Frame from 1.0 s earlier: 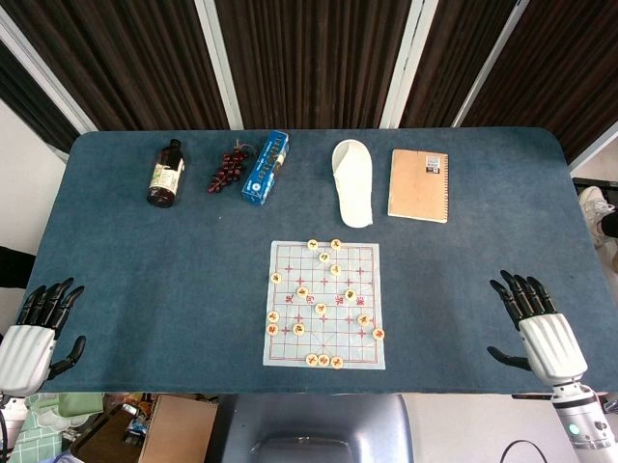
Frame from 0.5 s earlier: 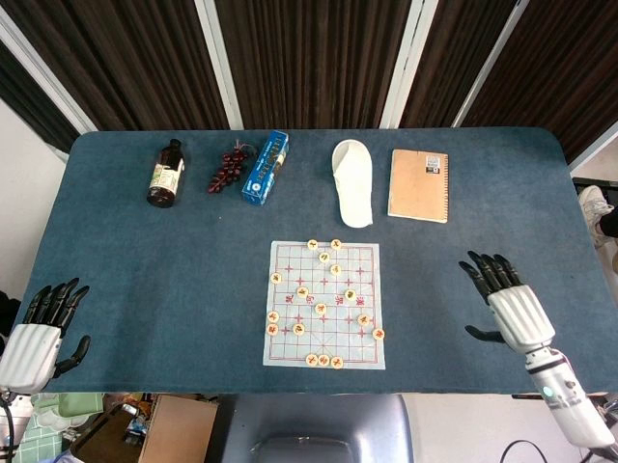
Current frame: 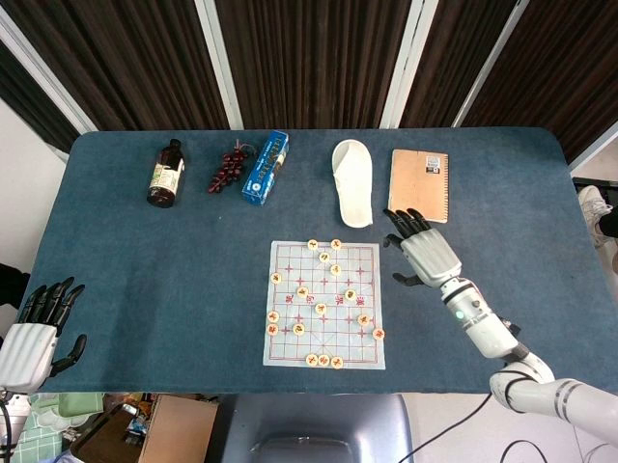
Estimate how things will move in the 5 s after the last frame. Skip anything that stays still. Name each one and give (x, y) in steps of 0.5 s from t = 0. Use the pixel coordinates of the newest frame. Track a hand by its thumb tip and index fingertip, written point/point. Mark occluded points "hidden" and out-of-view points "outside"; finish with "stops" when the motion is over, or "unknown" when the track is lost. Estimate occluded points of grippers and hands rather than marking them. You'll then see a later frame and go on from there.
round wooden chess piece with red character: (335, 269) (335, 269) (335, 269) (335, 269) (335, 269) (337, 268) (340, 271) (352, 286) (353, 293) stops
left robot hand: (84, 335)/(84, 286) (84, 335)/(84, 286) (81, 336)/(80, 286) (79, 336)/(78, 286) (76, 337)/(74, 287) (75, 337)/(73, 287) (75, 337)/(74, 287) (77, 339)/(76, 288) (78, 340)/(77, 289) (77, 340)/(76, 289) (72, 340)/(71, 289)
right robot hand: (393, 276)/(385, 245) (354, 271)/(351, 255) (347, 277)/(340, 259) (341, 278)/(334, 261) (336, 277)/(331, 264) (337, 275)/(333, 263) (340, 278)/(336, 267) (353, 293)/(347, 281) (355, 299)/(348, 287) (360, 300)/(349, 279) (388, 298)/(366, 254)

